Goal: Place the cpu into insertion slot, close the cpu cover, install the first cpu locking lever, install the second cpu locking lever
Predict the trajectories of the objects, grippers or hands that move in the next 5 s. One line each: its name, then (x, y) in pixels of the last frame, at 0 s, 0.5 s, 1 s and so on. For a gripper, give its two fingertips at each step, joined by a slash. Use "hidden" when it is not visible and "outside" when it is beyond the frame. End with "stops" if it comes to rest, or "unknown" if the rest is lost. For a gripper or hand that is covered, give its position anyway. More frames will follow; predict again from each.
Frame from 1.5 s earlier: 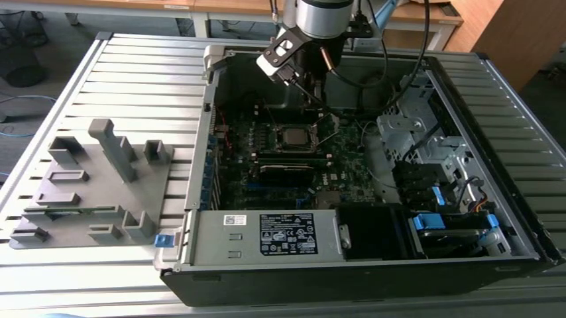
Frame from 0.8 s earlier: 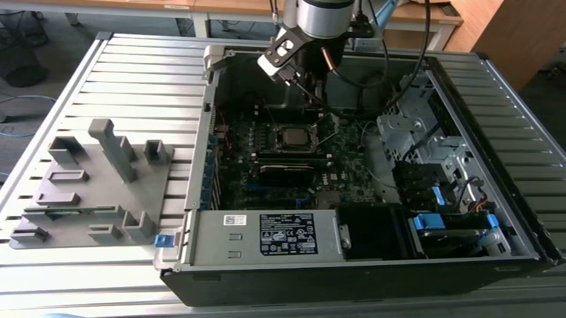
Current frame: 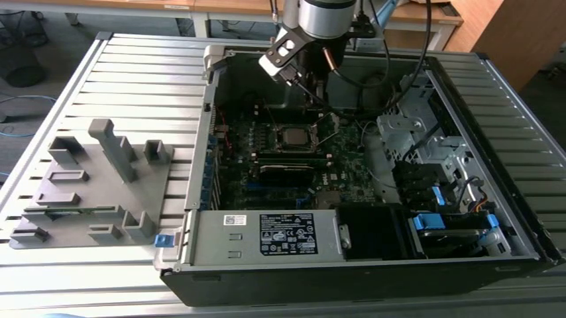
gripper: (312, 116)/(312, 116) (312, 116)/(312, 116) (313, 116)/(313, 116) (313, 116)/(313, 116) (313, 116)/(313, 116) (317, 116)/(317, 116) (323, 116)/(323, 116) (325, 116)/(325, 116) stops

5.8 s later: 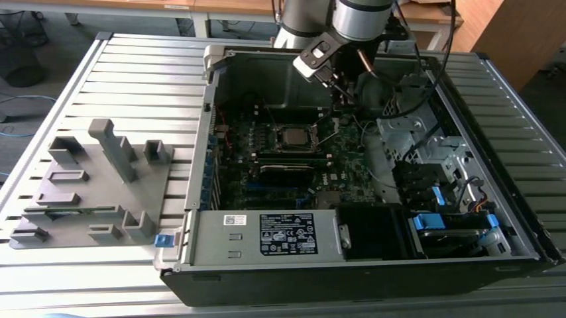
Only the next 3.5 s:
gripper: (336, 116)/(336, 116) (340, 116)/(340, 116) (345, 116)/(345, 116) (350, 116)/(350, 116) (350, 118)/(350, 117) (349, 121)/(349, 121) stops

